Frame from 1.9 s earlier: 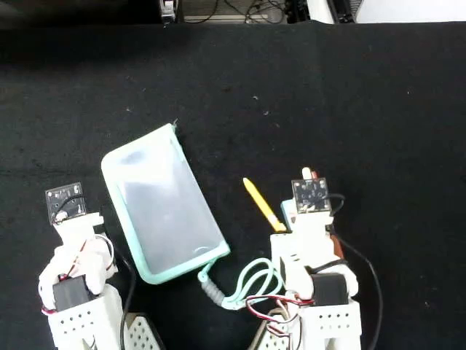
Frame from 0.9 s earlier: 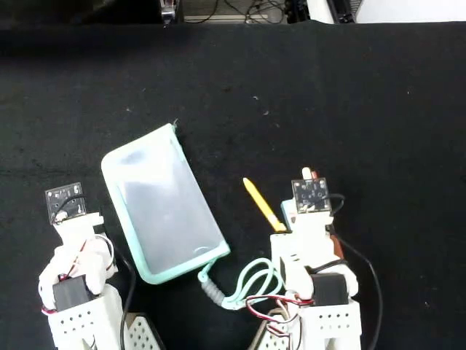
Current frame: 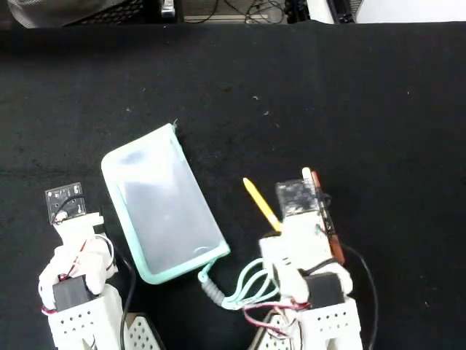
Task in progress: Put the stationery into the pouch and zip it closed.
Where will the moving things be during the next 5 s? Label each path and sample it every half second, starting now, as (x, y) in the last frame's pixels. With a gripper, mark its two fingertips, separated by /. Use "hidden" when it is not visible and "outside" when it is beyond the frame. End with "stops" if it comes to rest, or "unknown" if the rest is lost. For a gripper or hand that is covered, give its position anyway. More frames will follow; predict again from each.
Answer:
right gripper: (283, 244)/(291, 241) (248, 254)/(255, 249) (227, 230)/(251, 214) (225, 237)/(250, 219) (223, 244)/(248, 224) (218, 254)/(241, 233) (210, 266)/(231, 244) (219, 260)/(243, 237) (224, 281)/(238, 257) (231, 271)/(238, 256) (236, 252)/(242, 243)

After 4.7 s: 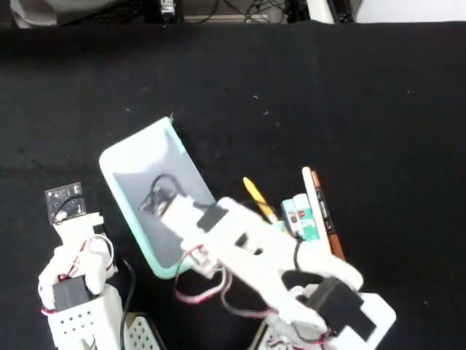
left gripper: (90, 243)/(96, 241) (90, 243)/(96, 241) (82, 237)/(88, 235) (73, 231)/(80, 229) stops
right gripper: (234, 258)/(241, 248) (237, 249)/(243, 240) (244, 248)/(251, 238) (251, 248)/(258, 235) (249, 258)/(261, 234) (248, 266)/(259, 234) (249, 259)/(256, 242) (254, 244)/(259, 233) (252, 238)/(259, 224) (241, 242)/(252, 220) (239, 236)/(252, 218)

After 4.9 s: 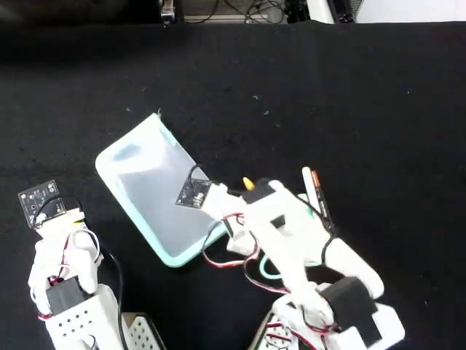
translucent pouch with mint trim: (165, 189) (165, 185) (163, 171) (161, 156) (144, 151) (137, 149) (162, 162) (173, 195) (177, 204) (189, 181) (197, 163)
left gripper: (71, 230)/(78, 227) (71, 230)/(78, 227) (85, 192)/(105, 189) (108, 166)/(137, 166) (134, 178)/(163, 185) (137, 181)/(171, 190) (140, 182)/(173, 192) (75, 165)/(106, 162) (87, 173)/(129, 182) (90, 174)/(131, 183) (107, 177)/(140, 188)
right gripper: (239, 239)/(253, 218) (241, 225)/(247, 217) (221, 191)/(227, 183) (197, 154)/(205, 145) (161, 141)/(172, 128) (155, 146)/(165, 134) (159, 157)/(170, 147) (171, 173)/(181, 162) (149, 207)/(157, 195) (162, 217)/(167, 205) (168, 206)/(174, 195)

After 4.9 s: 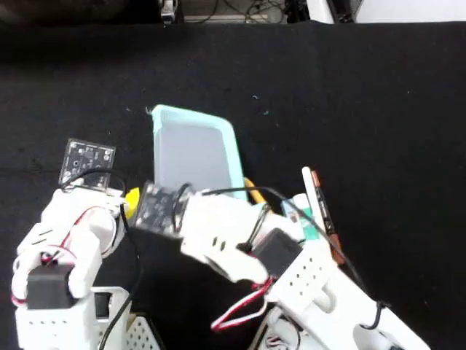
translucent pouch with mint trim: (197, 165) (199, 153) (201, 142) (203, 146) (204, 146) (205, 146) (205, 148) (204, 149) (181, 150) (158, 157) (155, 152)
left gripper: (106, 177)/(138, 188) (113, 176)/(150, 187) (120, 175)/(163, 187) (126, 173)/(167, 188) (131, 173)/(175, 184) (135, 174)/(177, 188) (137, 179)/(174, 191) (139, 184)/(168, 193) (121, 176)/(134, 176) (98, 165)/(107, 165) (99, 153)/(107, 154)
right gripper: (166, 209)/(172, 197) (175, 197)/(182, 186) (183, 186)/(191, 175) (187, 189)/(195, 178) (184, 197)/(192, 186) (183, 206)/(191, 194) (183, 206)/(191, 194) (183, 206)/(190, 194) (192, 195)/(200, 183) (202, 174)/(211, 160) (197, 149)/(205, 136)

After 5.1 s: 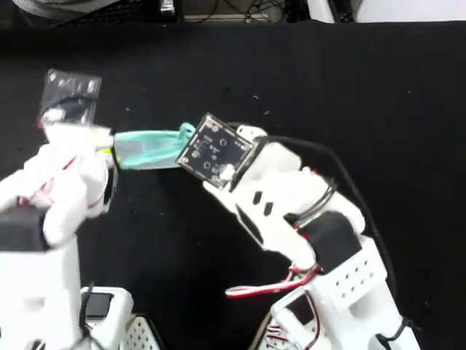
translucent pouch with mint trim: (156, 149) (154, 147) (160, 146) (159, 148) (157, 149) (162, 156) (176, 171) (182, 176) (174, 172) (166, 163) (166, 163)
left gripper: (102, 151)/(110, 152) (108, 151)/(116, 152) (111, 152)/(119, 153) (109, 153)/(117, 155) (107, 154)/(115, 156) (108, 157)/(116, 158) (113, 161)/(121, 163) (111, 169)/(119, 171) (105, 167)/(113, 168) stops
right gripper: (194, 144)/(203, 131) (194, 142)/(202, 130) (210, 139)/(218, 127) (211, 145)/(220, 132) (212, 151)/(221, 138) (230, 156)/(246, 140) (274, 159)/(306, 137) (275, 194)/(309, 182) (268, 209)/(295, 196) (259, 222)/(278, 213) (265, 214)/(272, 210)

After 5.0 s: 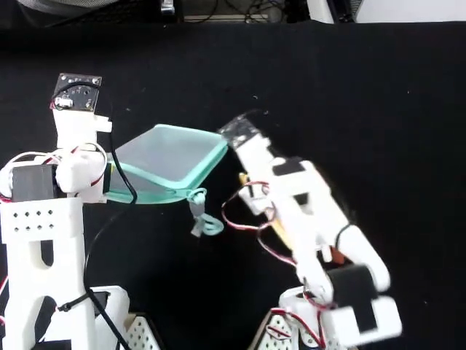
translucent pouch with mint trim: (166, 163) (166, 163) (166, 160) (167, 158) (167, 158) (167, 158) (168, 157) (171, 156) (162, 160) (154, 167) (156, 170)
yellow pen: (269, 216) (278, 215) (283, 236) (282, 247) (281, 246) (281, 229) (238, 191) (184, 188) (168, 189) (166, 174) (167, 167)
left gripper: (103, 167)/(111, 168) (103, 167)/(111, 168) (104, 167)/(112, 168) (105, 166)/(113, 168) (105, 166)/(113, 168) (105, 166)/(113, 168) (107, 166)/(115, 168) (112, 164)/(120, 165) (108, 162)/(116, 163) (105, 159)/(113, 161) (106, 157)/(114, 159)
right gripper: (265, 214)/(272, 210) (273, 213)/(281, 209) (273, 227)/(282, 222) (266, 234)/(281, 225) (265, 230)/(277, 223) (270, 217)/(278, 213) (235, 193)/(244, 183) (181, 196)/(191, 183) (163, 196)/(172, 183) (156, 174)/(165, 156) (193, 152)/(204, 133)

